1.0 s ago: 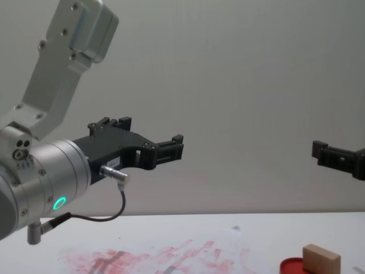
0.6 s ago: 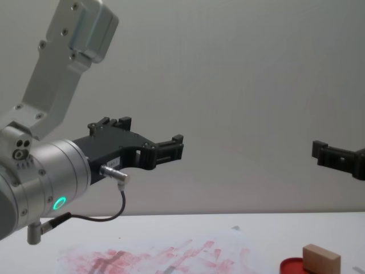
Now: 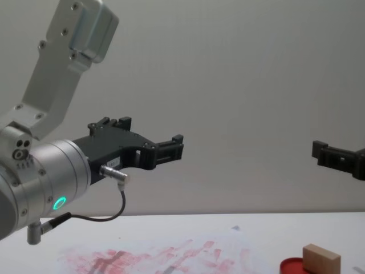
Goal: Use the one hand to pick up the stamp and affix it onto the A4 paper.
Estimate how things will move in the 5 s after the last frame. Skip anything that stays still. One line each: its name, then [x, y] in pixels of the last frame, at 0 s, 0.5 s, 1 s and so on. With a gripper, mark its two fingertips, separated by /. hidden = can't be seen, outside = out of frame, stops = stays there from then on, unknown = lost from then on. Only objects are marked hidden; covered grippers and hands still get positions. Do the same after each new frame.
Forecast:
wooden block stamp: [322, 261] [322, 261] [322, 261] [322, 261] [322, 261] [321, 261] [317, 257] [300, 235] [283, 213] [260, 227] [236, 249]
right gripper: [316, 148]/[364, 135] [344, 170]/[364, 155] [360, 214]/[364, 197] [328, 245]/[362, 227] [305, 265]/[344, 246] [298, 267]/[328, 252] [299, 261]/[315, 252] [283, 238]/[297, 230] [268, 214]/[280, 208] [246, 228]/[258, 221] [223, 251]/[235, 244]

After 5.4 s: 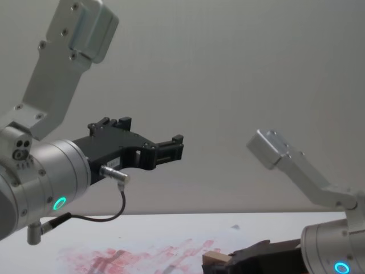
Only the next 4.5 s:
wooden block stamp: [217, 267] [218, 261] [229, 219] [280, 188] [319, 204] [330, 226] [319, 241] [314, 255] [314, 259] [315, 260]
right gripper: [205, 269]/[217, 261] [205, 263]/[217, 256] [216, 220]/[227, 214] [265, 187]/[276, 182] [304, 203]/[315, 198] [314, 225]/[326, 219] [305, 241]/[317, 235] [297, 249]/[313, 243] [288, 255]/[317, 244] [283, 258]/[320, 243]

